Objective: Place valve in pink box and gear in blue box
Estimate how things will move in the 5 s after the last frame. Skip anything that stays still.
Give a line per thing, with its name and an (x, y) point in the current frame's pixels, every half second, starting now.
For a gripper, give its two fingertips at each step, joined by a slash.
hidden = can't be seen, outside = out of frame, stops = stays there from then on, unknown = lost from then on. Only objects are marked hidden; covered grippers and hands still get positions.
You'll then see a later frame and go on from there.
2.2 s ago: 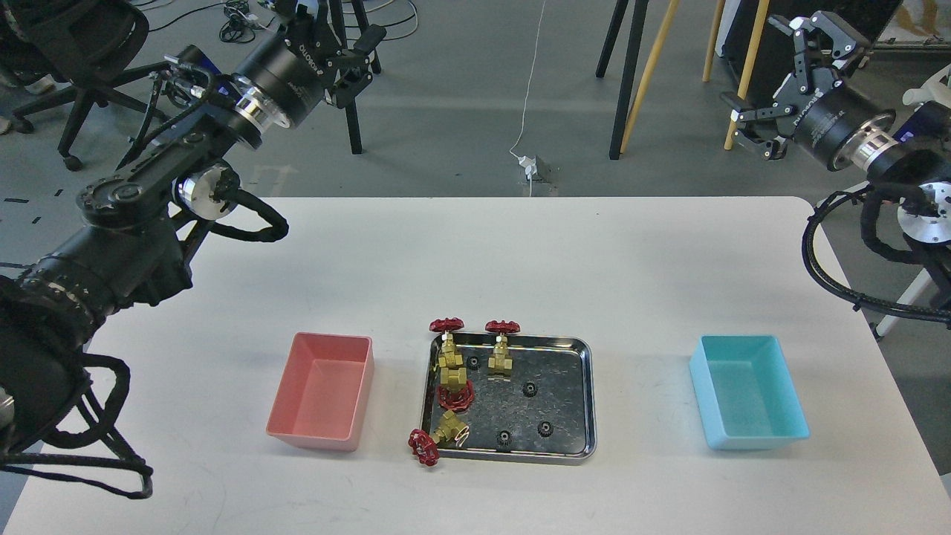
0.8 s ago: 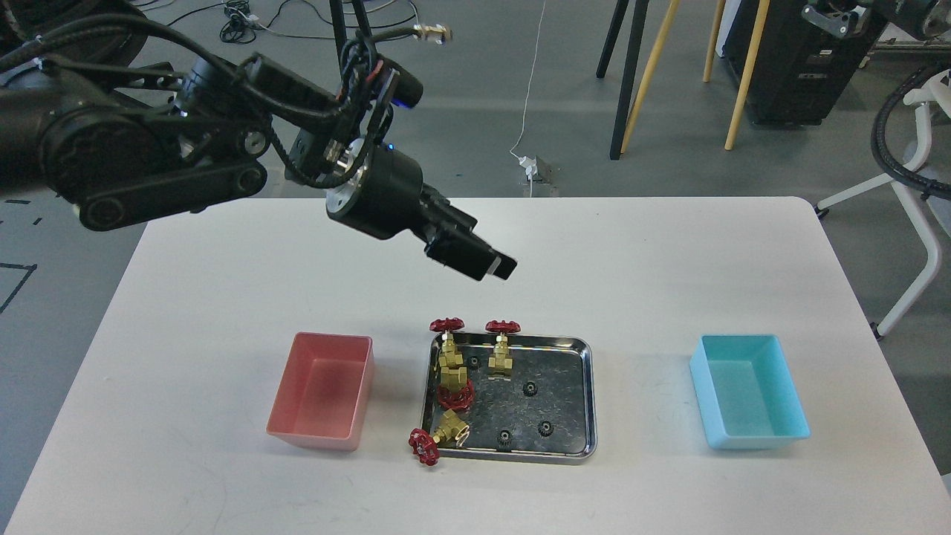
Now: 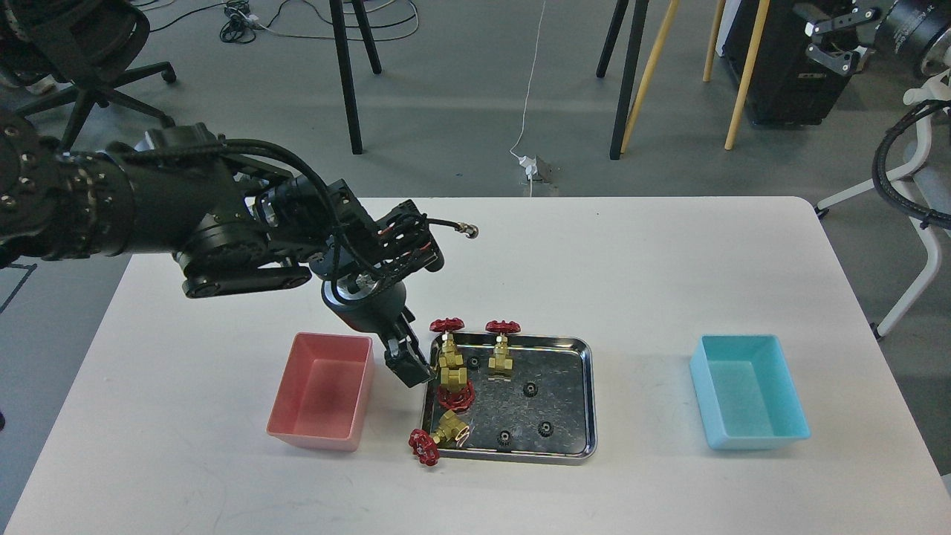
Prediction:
brass valve with red handwheel: (455, 389) (455, 389) (455, 389) (455, 389) (455, 390) (453, 388) (449, 380) (395, 357) (342, 351) (320, 379) (339, 388)
robot's left gripper: (425, 376)/(404, 325) (458, 399)/(439, 348) (465, 401)/(447, 358) (461, 399)/(447, 364) (458, 398)/(448, 370) (461, 387)/(456, 373) (454, 374)/(449, 362) (428, 343)/(423, 331) (314, 334)/(309, 322) (316, 381)/(303, 354) (340, 349)/(315, 313)
robot's right gripper: outside/(796, 1) outside/(811, 9) outside/(815, 16) outside/(814, 21) outside/(813, 28) outside/(821, 24) outside/(825, 25) outside/(827, 21) outside/(827, 20) outside/(825, 26) outside/(784, 52)

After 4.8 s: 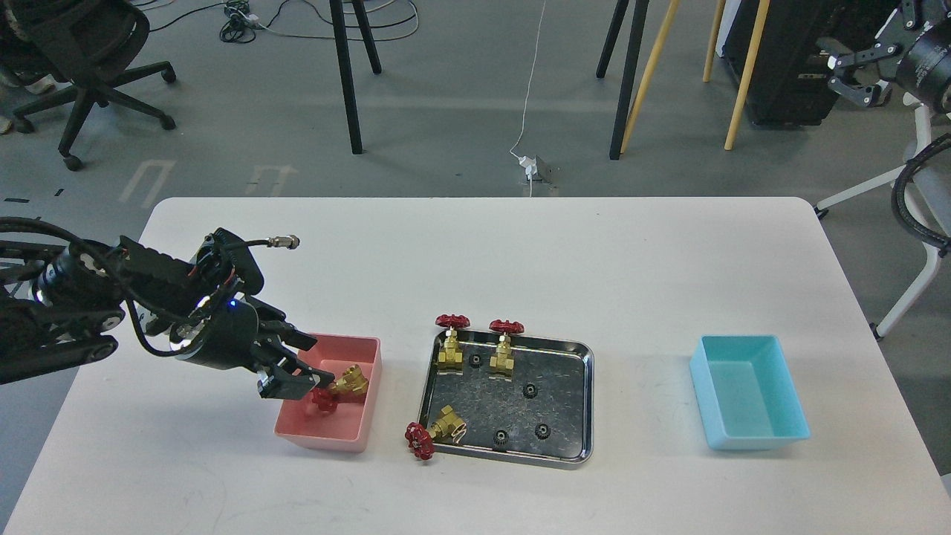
robot's left gripper: (326, 380)/(306, 342) (383, 185)/(352, 189) outside/(452, 65) outside/(489, 25) outside/(488, 50) outside/(482, 66) (465, 2)/(480, 72) (462, 9)/(478, 78) (461, 11)/(477, 80) (461, 15)/(477, 83) (459, 21)/(474, 88)
robot's right gripper: outside/(819, 35) (643, 82)/(655, 145) (526, 305)/(580, 301) (526, 407)/(561, 378) (538, 431)/(567, 401) (543, 432)/(572, 405) (541, 427)/(570, 401) (536, 427)/(565, 402) (537, 431)/(566, 407) (529, 429)/(559, 407) (525, 434)/(555, 413)

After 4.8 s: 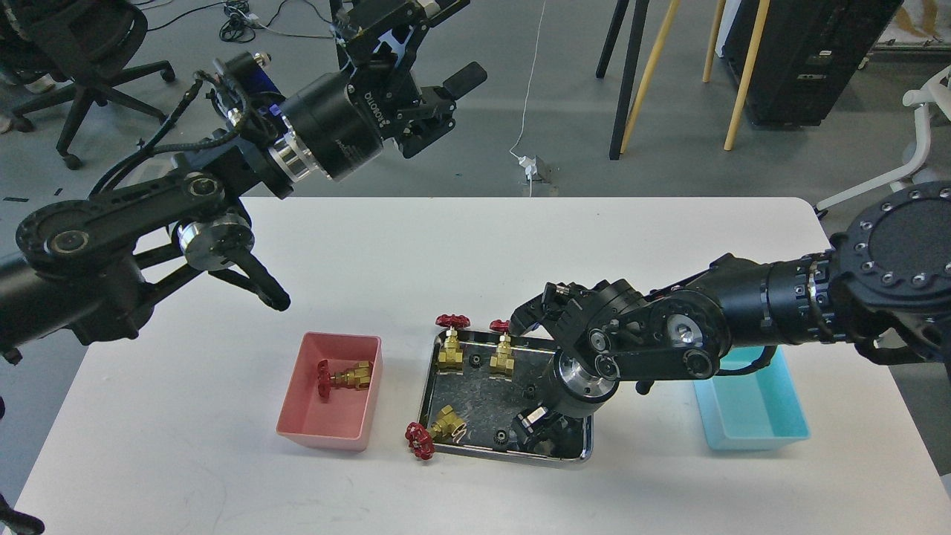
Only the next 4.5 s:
small black gear: (542, 431) (542, 431) (540, 432) (538, 433) (521, 408) (607, 350) (714, 351) (734, 376) (720, 385) (718, 386)
robot's left gripper: (462, 16)/(477, 84) (457, 23)/(472, 90) (460, 30)/(475, 96) (460, 34)/(475, 100) (464, 35)/(478, 100) (474, 37)/(489, 103) (488, 47)/(502, 113) (489, 58)/(503, 123) (453, 36)/(471, 105) outside/(303, 24)
robot's right gripper: (524, 433)/(554, 412) (527, 433)/(557, 413) (531, 437)/(554, 422) (538, 439)/(549, 432) (533, 417)/(540, 412) (585, 347)/(590, 343) (733, 360)/(740, 357) (729, 372)/(789, 354) (698, 169)/(736, 215) outside/(762, 4)

